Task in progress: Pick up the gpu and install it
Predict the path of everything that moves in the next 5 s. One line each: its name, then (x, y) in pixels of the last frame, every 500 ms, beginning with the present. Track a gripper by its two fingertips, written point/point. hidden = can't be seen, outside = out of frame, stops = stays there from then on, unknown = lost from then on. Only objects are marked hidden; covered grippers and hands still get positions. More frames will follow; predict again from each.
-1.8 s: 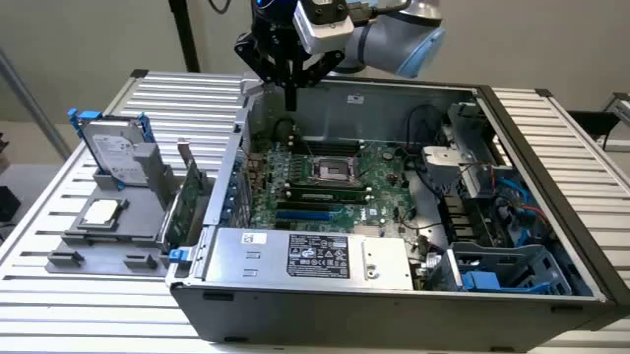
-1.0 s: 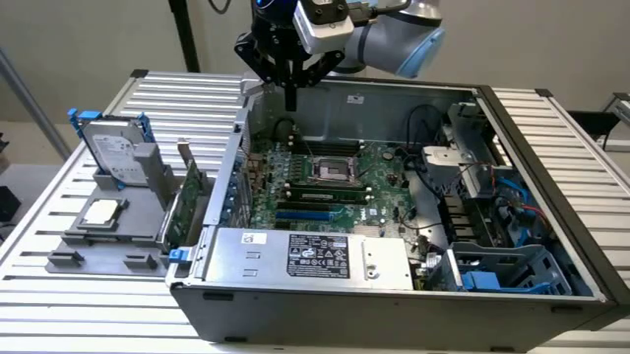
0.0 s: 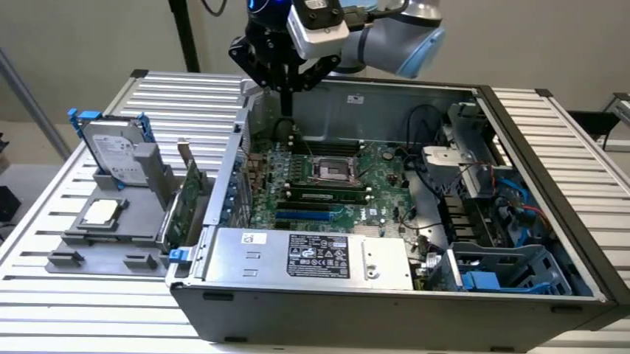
gripper: (289, 112)/(288, 112) (274, 118)/(273, 118) (256, 121)/(256, 121) (238, 123)/(238, 123) (221, 127)/(221, 127) (204, 132)/(204, 132) (188, 136)/(188, 136) (172, 141)/(172, 141) (156, 145)/(155, 145) (149, 149)/(148, 149) (149, 149)/(148, 149)

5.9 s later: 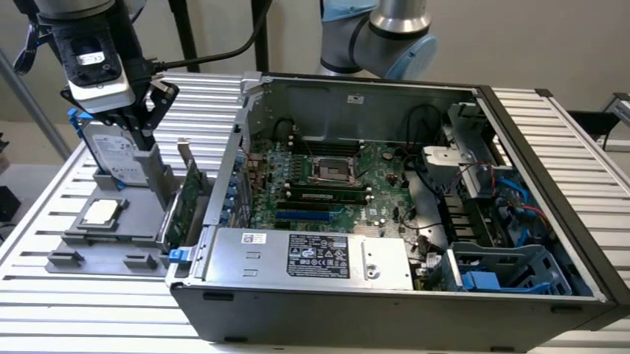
gripper: (149, 149)/(148, 149) (156, 149)/(141, 148) (161, 151)/(137, 150) (162, 157)/(138, 156) (164, 164)/(140, 163) (167, 172)/(144, 171) (172, 180)/(148, 179) (176, 186)/(153, 185) (178, 190)/(155, 189) (180, 195)/(157, 193) (181, 199)/(159, 197)

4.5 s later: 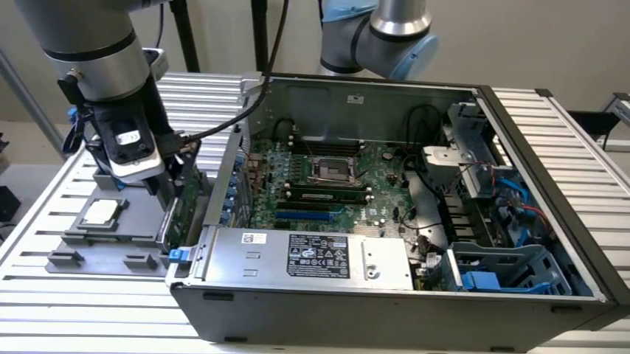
gripper: (180, 195)/(157, 193) (181, 199)/(159, 197) (183, 201)/(161, 200) (183, 203)/(161, 202) (185, 204)/(163, 203) (185, 206)/(164, 205) (187, 207)/(166, 206) (188, 206)/(167, 205) stops

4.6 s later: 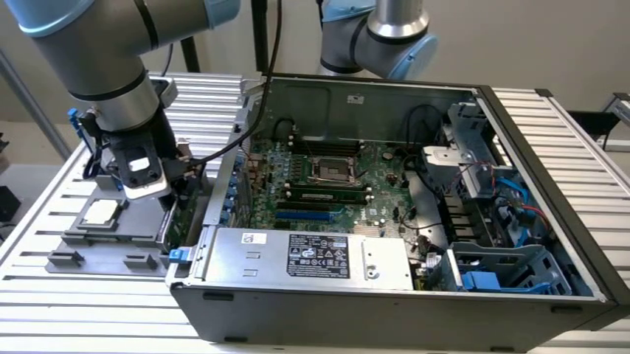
green graphics card: (182, 203) (182, 203) (181, 203) (181, 203) (180, 203) (179, 203) (177, 201) (175, 197) (172, 193) (171, 185) (170, 176)
gripper: (185, 208)/(171, 207) (184, 208)/(173, 207) (184, 208)/(173, 207) (183, 208)/(172, 207) (183, 208)/(172, 207) (182, 208)/(171, 207) (181, 206)/(170, 206) (178, 202)/(167, 201) (175, 192)/(163, 192) (172, 182)/(160, 182) (171, 171)/(158, 170)

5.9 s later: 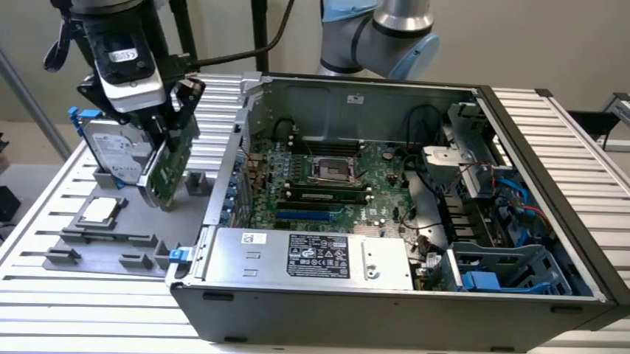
green graphics card: (167, 161) (173, 148) (186, 136) (202, 127) (219, 121) (237, 120) (256, 119) (277, 119) (298, 120) (318, 123) (334, 126)
gripper: (175, 149)/(161, 148) (182, 136)/(168, 135) (195, 121)/(181, 120) (210, 107)/(195, 106) (226, 103)/(212, 101) (246, 103)/(231, 102) (266, 103)/(251, 102) (286, 104)/(271, 102) (305, 104)/(291, 103) (325, 107)/(310, 106) (341, 110)/(327, 109)

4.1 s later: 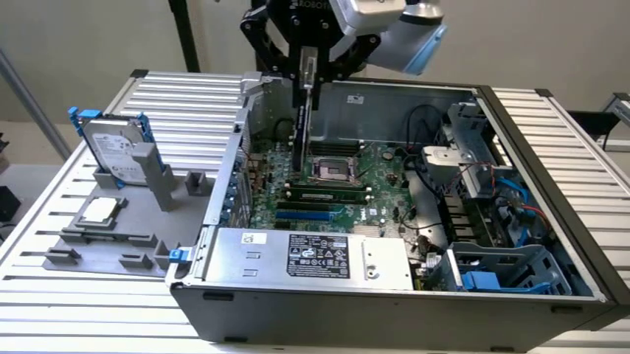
green graphics card: (302, 121) (322, 124) (336, 127) (348, 131) (353, 134) (358, 137) (363, 140) (368, 142) stops
gripper: (309, 105)/(295, 104) (328, 107)/(314, 106) (343, 111)/(329, 110) (353, 115)/(339, 114) (361, 120)/(347, 119) (372, 126)/(359, 125) (377, 129)/(364, 128) stops

